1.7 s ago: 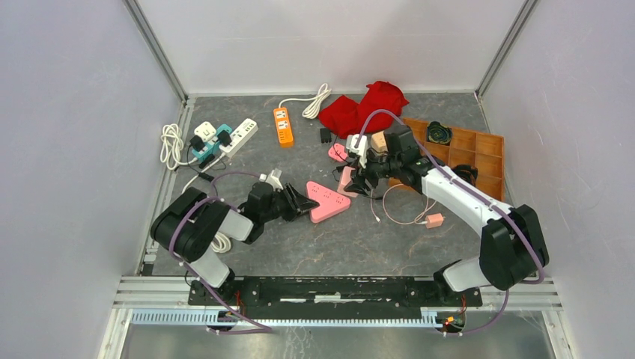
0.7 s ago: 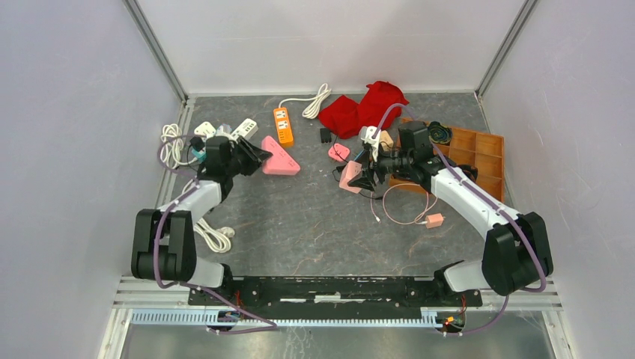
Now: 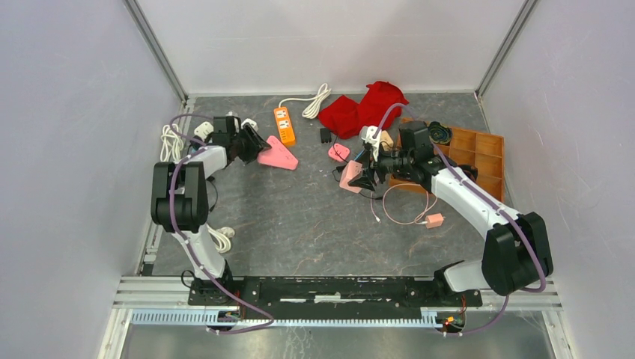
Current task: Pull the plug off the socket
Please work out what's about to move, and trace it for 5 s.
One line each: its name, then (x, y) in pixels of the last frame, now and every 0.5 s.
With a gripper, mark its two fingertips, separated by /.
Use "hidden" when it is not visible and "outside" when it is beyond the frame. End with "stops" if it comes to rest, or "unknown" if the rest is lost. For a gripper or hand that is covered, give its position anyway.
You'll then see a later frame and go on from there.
pink cube plug: (351, 177) (354, 175) (353, 160) (352, 142) (351, 141) (354, 139) (357, 135) stops
robot's left gripper: (261, 154)/(270, 147) (245, 158)/(260, 148) (226, 144)/(248, 136) (226, 164)/(250, 159) (226, 165)/(250, 160) (227, 165)/(251, 160) (227, 165)/(251, 160) (227, 166)/(251, 162) (229, 166)/(253, 160) (221, 138)/(246, 135) (215, 140)/(238, 145)
robot's right gripper: (349, 181)/(353, 164) (351, 180)/(355, 163) (356, 177)/(361, 161) (353, 153)/(360, 140) (347, 140)/(356, 130) (346, 142)/(360, 127) (352, 143)/(366, 123) (354, 186)/(360, 164) stops

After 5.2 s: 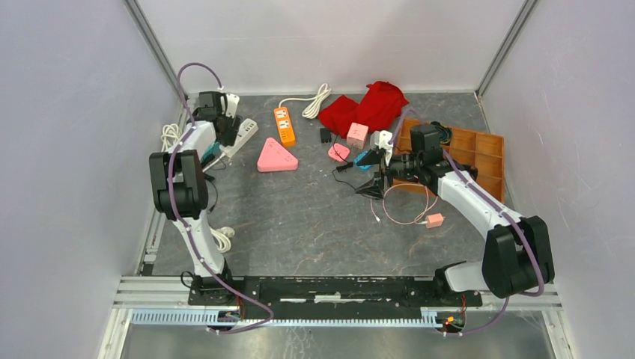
white power strip: (237, 138) (237, 138) (238, 136) (245, 126) (254, 120) (271, 121) (304, 148) (327, 165) (341, 174) (350, 182) (353, 183)
black power adapter: (224, 138) (224, 138) (224, 137) (231, 132) (240, 131) (254, 137) (286, 163) (308, 177) (322, 186) (333, 196) (336, 199)
robot's left gripper: (211, 135)/(230, 141) (217, 136)/(228, 139) (223, 138)/(230, 140) (229, 135)/(236, 135) (238, 131)/(245, 130) (254, 132)/(259, 132) (290, 160)/(296, 162) (305, 173)/(311, 174) (322, 181)/(328, 183) (334, 190)/(341, 192) (337, 192)/(344, 194)
robot's right gripper: (355, 190)/(358, 164) (356, 193)/(358, 168) (356, 193)/(358, 169) (356, 193)/(358, 169) (356, 193)/(357, 169) (354, 191)/(355, 166) (352, 191)/(353, 168) (349, 184)/(351, 171) (343, 182)/(349, 175) (344, 182)/(348, 182) (348, 182)/(351, 181)

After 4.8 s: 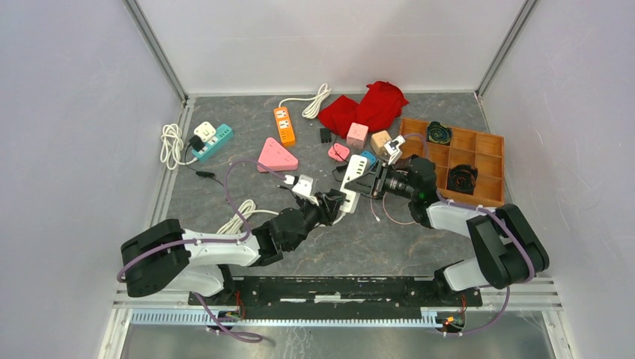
white power strip: (352, 183) (353, 182) (351, 185) (363, 179) (368, 176) stops
black power adapter: (335, 198) (336, 199) (335, 202) (332, 185) (317, 153) (310, 117) (315, 88) (326, 118) (333, 128) (336, 134) (337, 136)
robot's left gripper: (336, 193)/(343, 195) (337, 193)/(344, 196) (334, 197)/(341, 199) (333, 189)/(340, 191) (319, 163)/(327, 166) (292, 94)/(301, 94) (313, 81)/(321, 81) (325, 116)/(332, 115) (334, 129)/(340, 128) (321, 127)/(343, 124) (292, 92)/(319, 93)
robot's right gripper: (346, 183)/(350, 183) (348, 183)/(352, 181) (346, 185)/(350, 183) (356, 179)/(361, 177) (364, 176)/(369, 174) (358, 181)/(361, 176) stops

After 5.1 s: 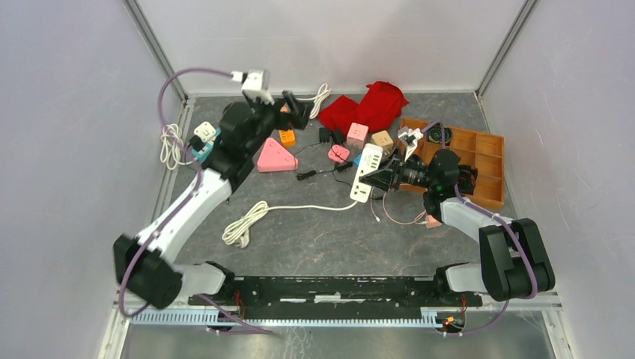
white power strip: (366, 173) (366, 173) (365, 173) (364, 173) (352, 174) (306, 155) (259, 93) (248, 98) (255, 108) (259, 116) (261, 120)
robot's left gripper: (287, 100)/(313, 103) (319, 195)/(338, 207) (344, 191)/(372, 199) (353, 186)/(370, 190) (343, 187)/(360, 191) (302, 173)/(318, 173) (257, 105)/(273, 99) (243, 116)/(257, 113) (247, 120)/(261, 120) (251, 128)/(264, 130) (253, 135)/(265, 137)

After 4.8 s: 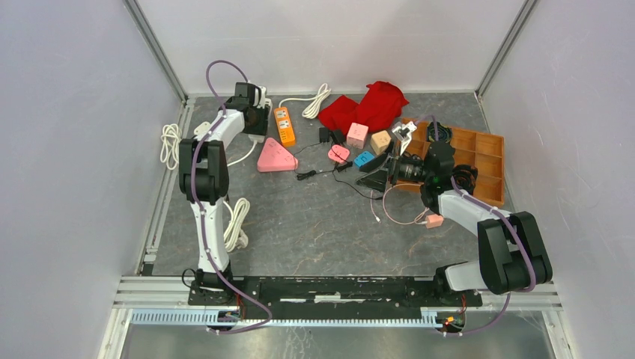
robot's left gripper: (252, 132)/(265, 134) (253, 139)/(266, 140) (253, 134)/(266, 135) (250, 131)/(268, 132) (233, 114)/(253, 115) (198, 128)/(220, 124) (186, 151)/(207, 146) (179, 153)/(203, 150) (183, 157)/(206, 158) (187, 151)/(209, 156) (195, 148)/(213, 154)

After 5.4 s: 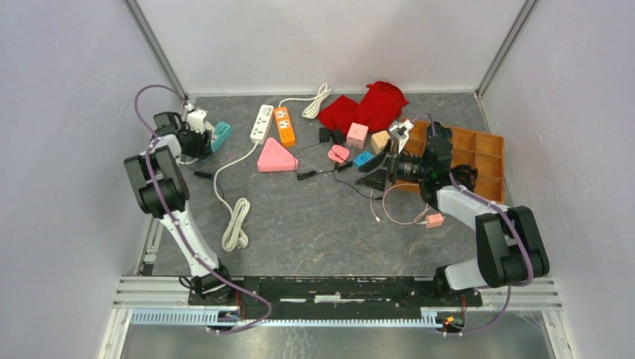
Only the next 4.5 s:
teal power strip: (212, 141) (208, 136) (205, 97) (214, 60) (256, 47) (295, 78) (313, 131) (322, 171) (330, 204) (337, 221)
white square plug: (204, 129) (200, 123) (194, 85) (197, 48) (240, 33) (280, 61) (300, 113) (315, 153) (331, 186) (340, 205)
small black plug: (197, 141) (194, 136) (188, 99) (193, 65) (234, 53) (269, 81) (286, 129) (299, 166) (316, 192) (325, 208)
robot's left gripper: (200, 148)/(212, 152) (198, 141)/(211, 144) (182, 103)/(196, 104) (202, 71)/(217, 72) (241, 59)/(257, 64) (277, 82)/(290, 90) (295, 134)/(305, 145) (305, 172)/(314, 184) (318, 198)/(324, 211) (327, 212)/(330, 226)
robot's right gripper: (355, 180)/(359, 168) (355, 179)/(359, 167) (355, 180)/(360, 166) (356, 179)/(360, 165) (357, 179)/(361, 164) (357, 179)/(361, 162) (361, 178)/(365, 156) (367, 176)/(372, 151) (365, 176)/(369, 153) (361, 184)/(363, 160)

